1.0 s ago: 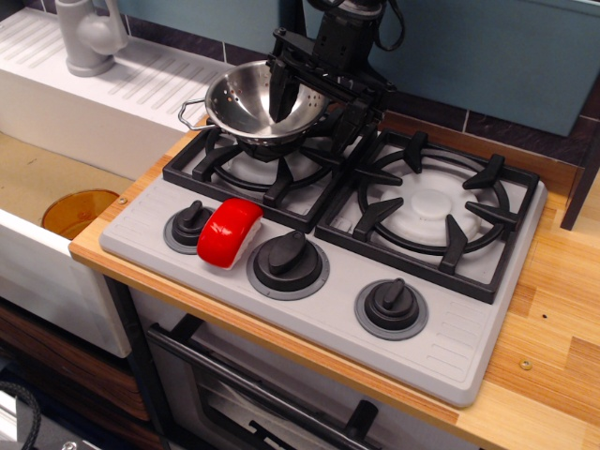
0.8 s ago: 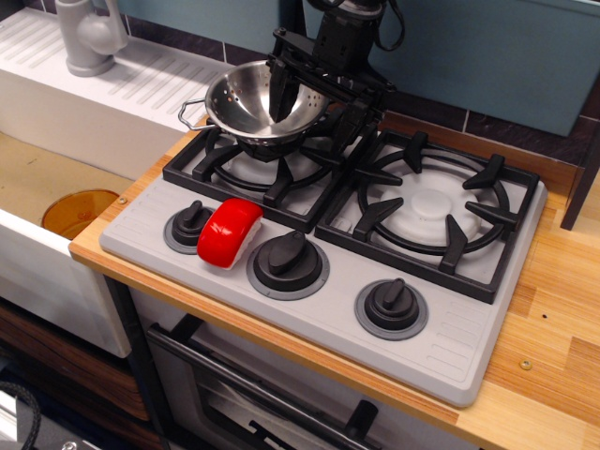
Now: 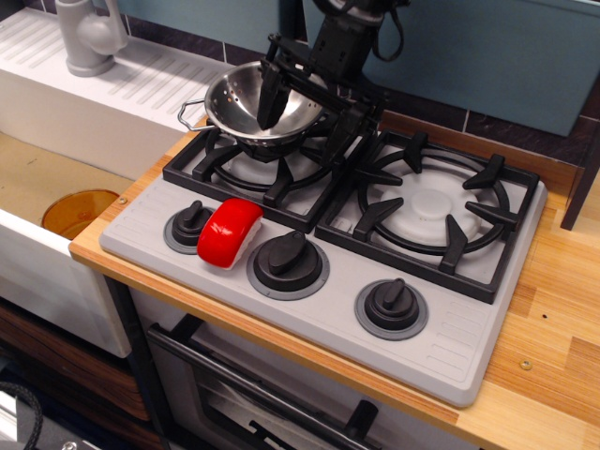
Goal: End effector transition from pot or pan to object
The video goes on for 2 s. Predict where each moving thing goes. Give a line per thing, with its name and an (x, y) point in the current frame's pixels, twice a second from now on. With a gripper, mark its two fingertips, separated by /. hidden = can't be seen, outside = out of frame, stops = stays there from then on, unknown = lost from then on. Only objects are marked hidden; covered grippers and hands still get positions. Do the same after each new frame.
black robot gripper: (264, 128)/(326, 162) (236, 118)/(303, 156) (196, 122)/(268, 165) (191, 152)/(263, 194) (195, 197)/(263, 234)

